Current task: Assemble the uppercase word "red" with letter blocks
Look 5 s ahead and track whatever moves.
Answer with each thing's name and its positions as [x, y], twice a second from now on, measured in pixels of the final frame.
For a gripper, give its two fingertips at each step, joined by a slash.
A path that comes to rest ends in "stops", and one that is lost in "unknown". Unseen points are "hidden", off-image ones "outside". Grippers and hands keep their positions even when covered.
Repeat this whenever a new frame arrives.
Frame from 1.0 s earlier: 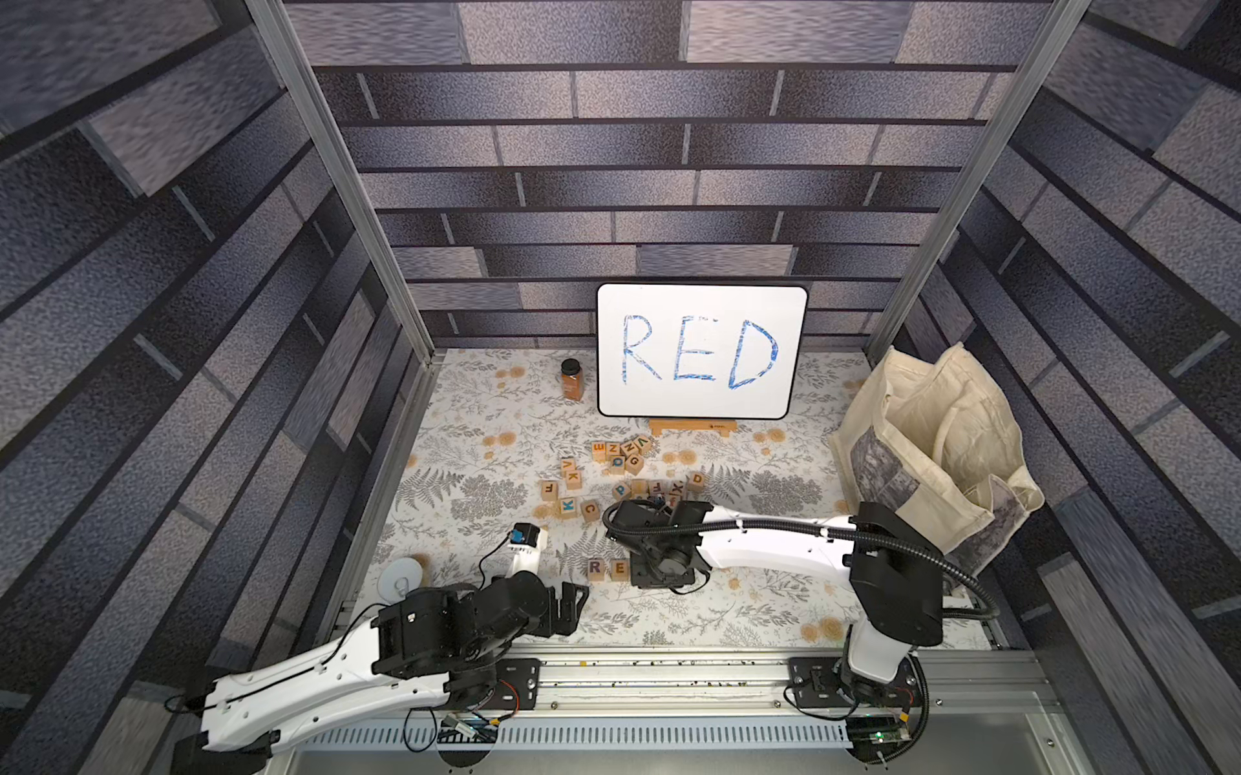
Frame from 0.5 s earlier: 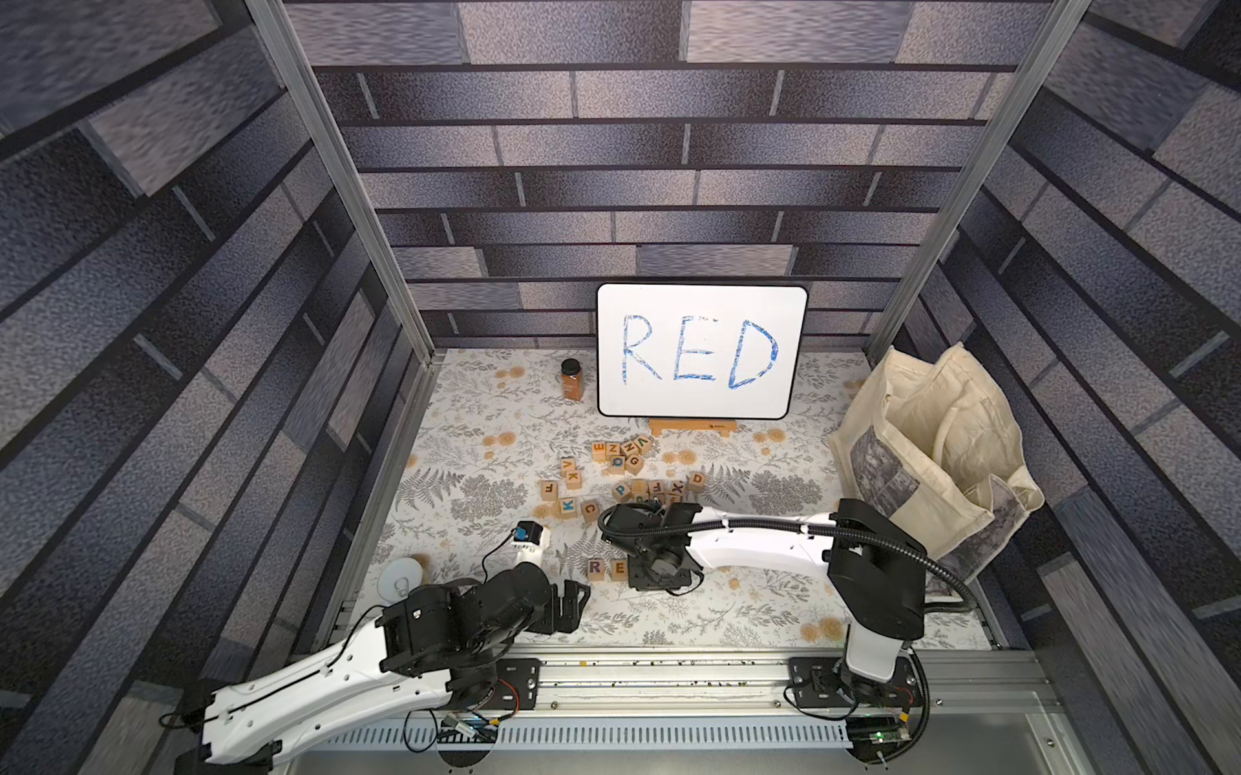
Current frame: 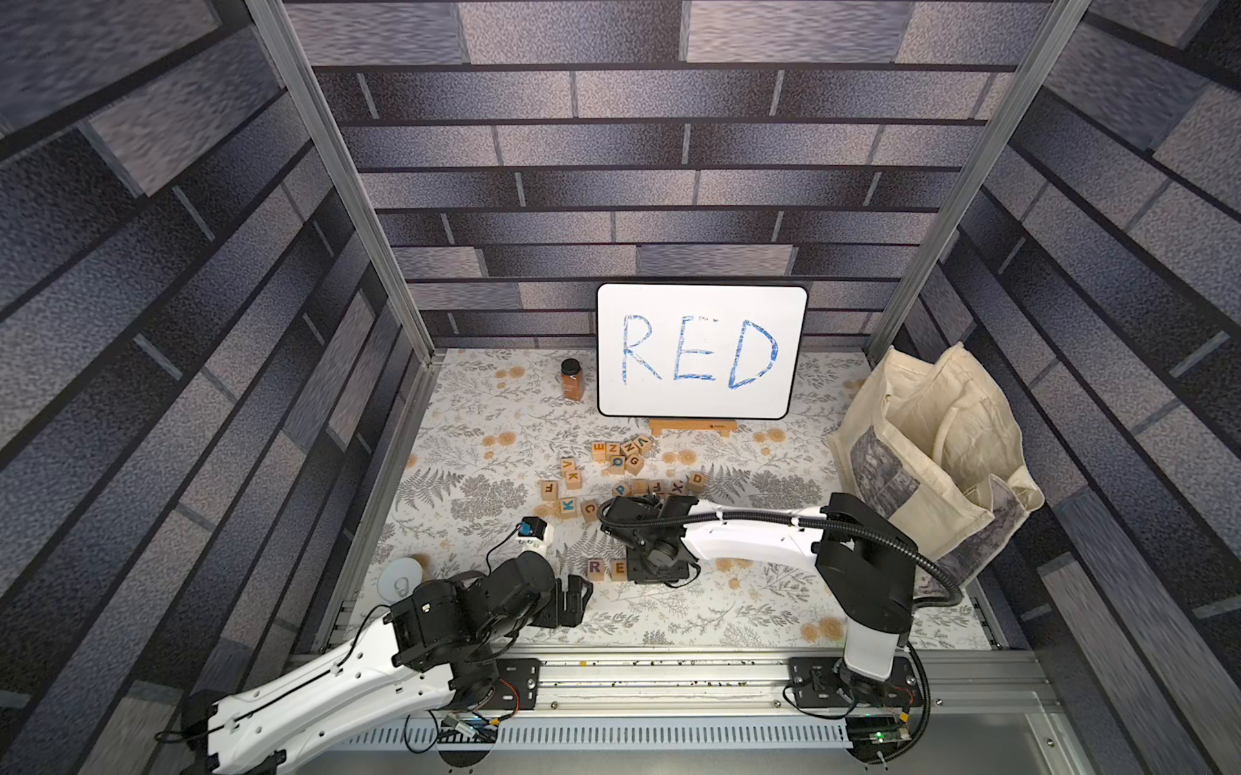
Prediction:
robot's left gripper: [541, 586]/[591, 590] [543, 586]/[592, 589] [544, 586]/[593, 591] [545, 586]/[594, 590] [546, 585]/[595, 589] [546, 584]/[595, 587] [548, 579]/[597, 579] [552, 571]/[601, 570] [552, 541]/[600, 537] [532, 501]/[579, 493] [495, 475]/[542, 464]
robot's right gripper: [642, 573]/[657, 573] [640, 572]/[655, 571] [637, 567]/[651, 567] [635, 566]/[654, 566] [634, 564]/[661, 563] [631, 548]/[658, 548] [636, 532]/[651, 532] [638, 504]/[652, 505] [633, 486]/[681, 485] [681, 466]/[730, 464] [739, 454]/[787, 459]

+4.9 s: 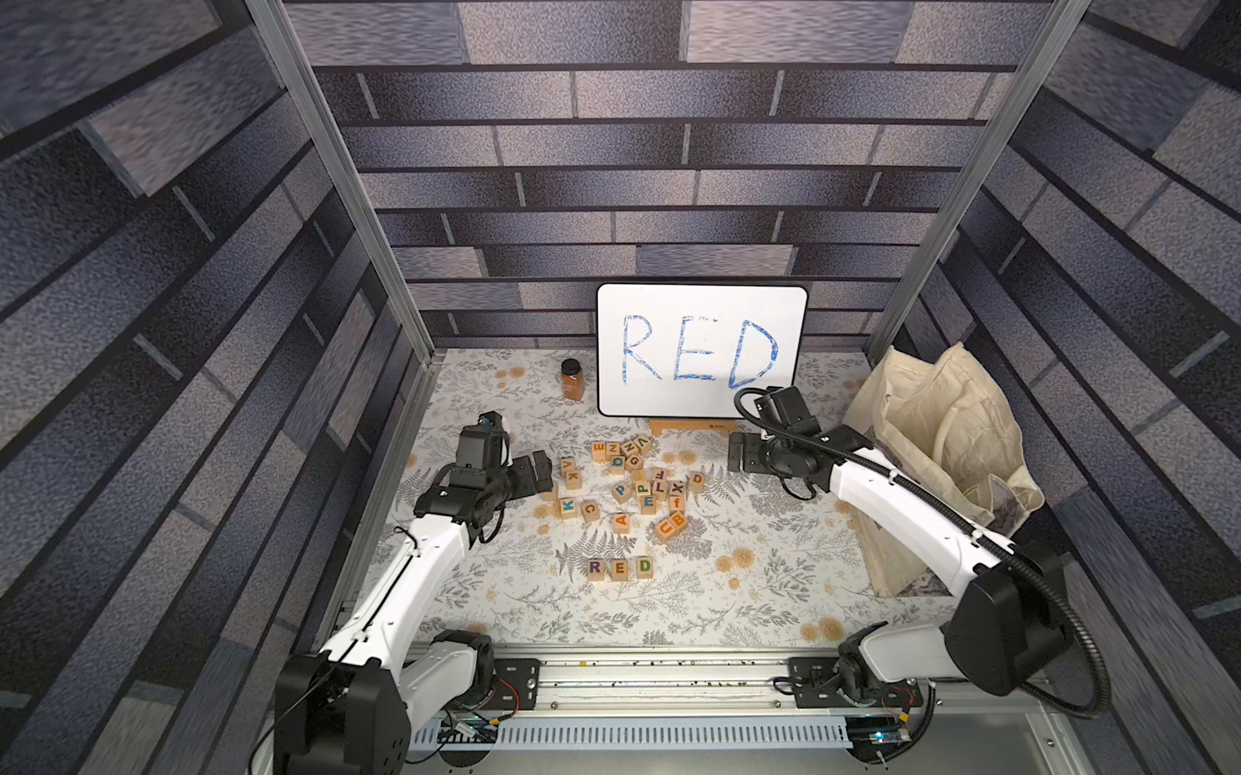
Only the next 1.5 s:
robot's left gripper: [503, 475]/[549, 464] [472, 475]/[519, 463] [468, 474]/[513, 462] [458, 460]/[502, 447]
robot's right gripper: [729, 453]/[778, 456] [761, 451]/[808, 451] [784, 459]/[831, 463] [794, 448]/[840, 454]

